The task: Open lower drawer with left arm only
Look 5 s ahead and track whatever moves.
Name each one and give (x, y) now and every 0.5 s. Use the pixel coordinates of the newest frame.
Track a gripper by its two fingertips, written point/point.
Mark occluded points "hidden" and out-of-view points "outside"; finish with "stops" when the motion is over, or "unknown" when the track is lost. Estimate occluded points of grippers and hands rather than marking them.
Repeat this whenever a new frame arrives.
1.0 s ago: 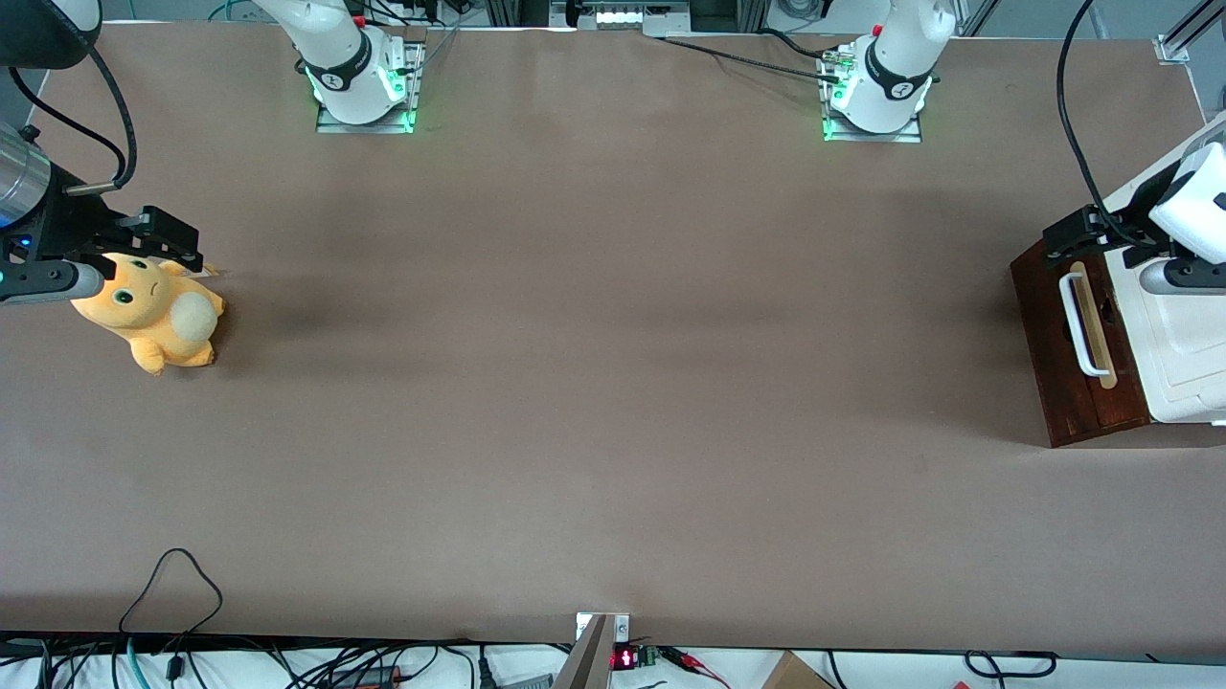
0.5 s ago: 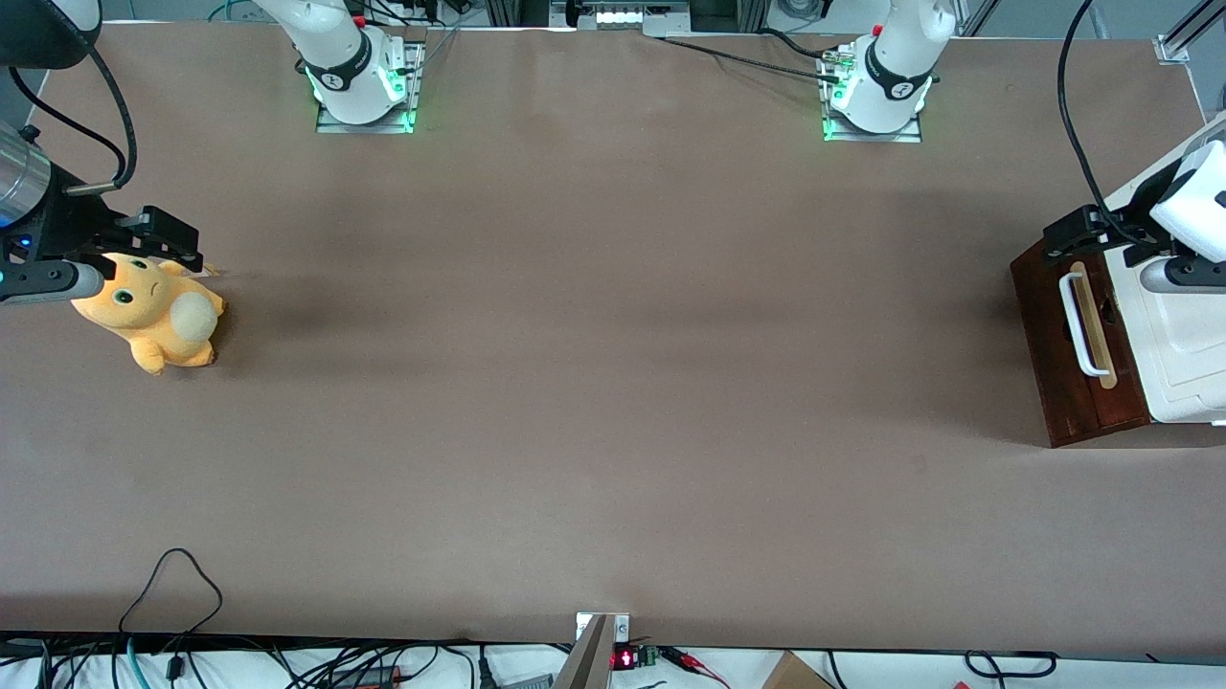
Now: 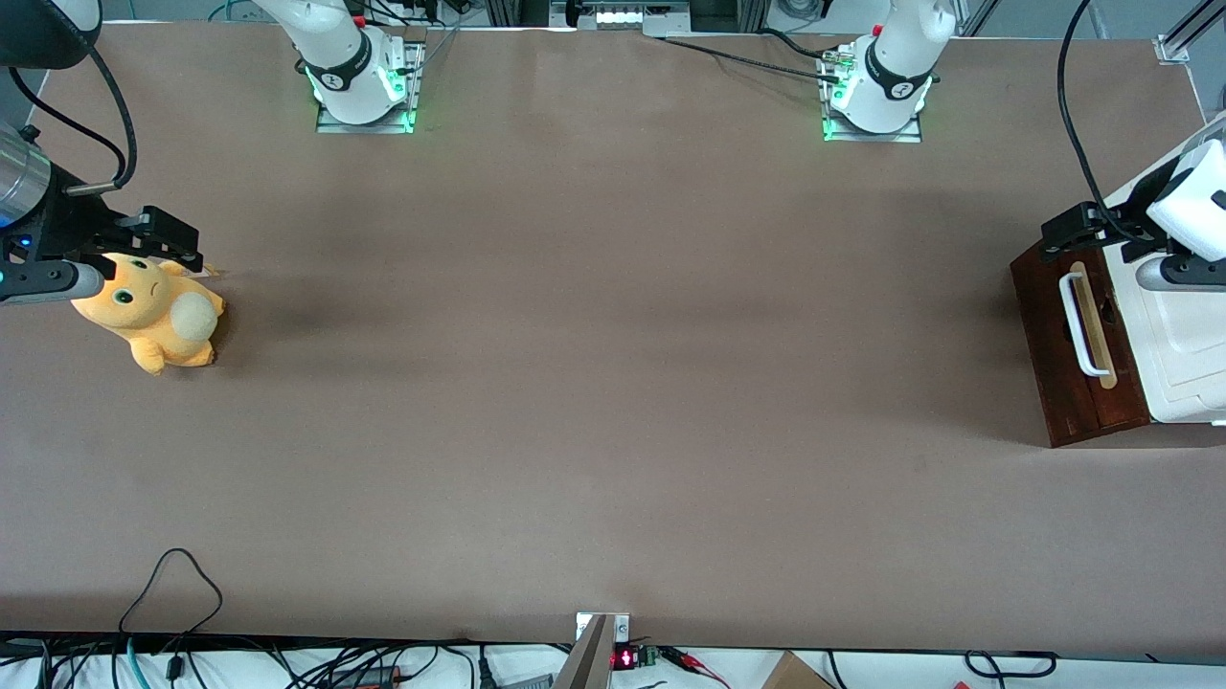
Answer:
gripper: (1044, 256)/(1121, 257) (1049, 257)/(1134, 257) (1052, 283)/(1137, 267) (1031, 300)/(1089, 276) (1039, 319)/(1085, 301) (1046, 327)/(1088, 311) (1067, 328)/(1102, 314) (1083, 329)/(1112, 317) (1083, 330)/(1107, 320) stops

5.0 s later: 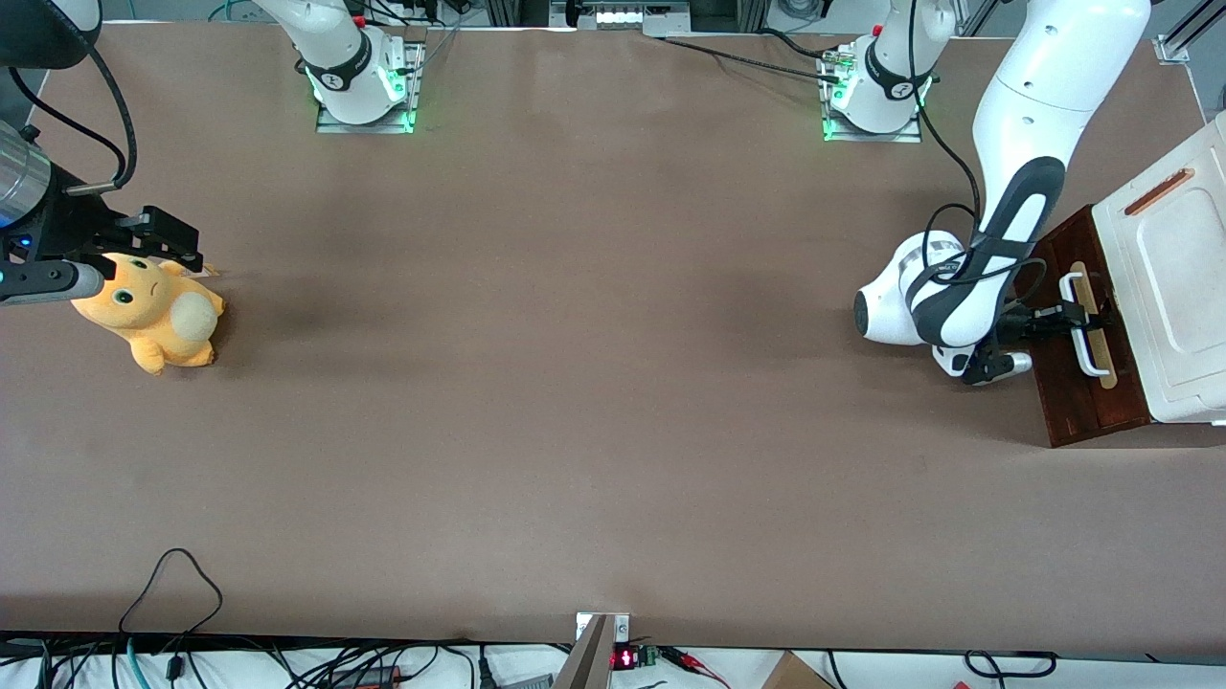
dark wooden lower drawer with white handle: (1142, 322) (1142, 322) (1139, 322) (1124, 322) (1098, 324) stops
gripper: (1086, 328)/(1103, 322) (1087, 328)/(1102, 322) (1091, 327)/(1099, 323) (1073, 330)/(1080, 326) (1043, 333)/(1050, 330) (1024, 339)/(1035, 335) (991, 346)/(1031, 330) (962, 341)/(1029, 328) (956, 301)/(1032, 291) (1001, 277)/(1079, 278) (1004, 281)/(1080, 288)

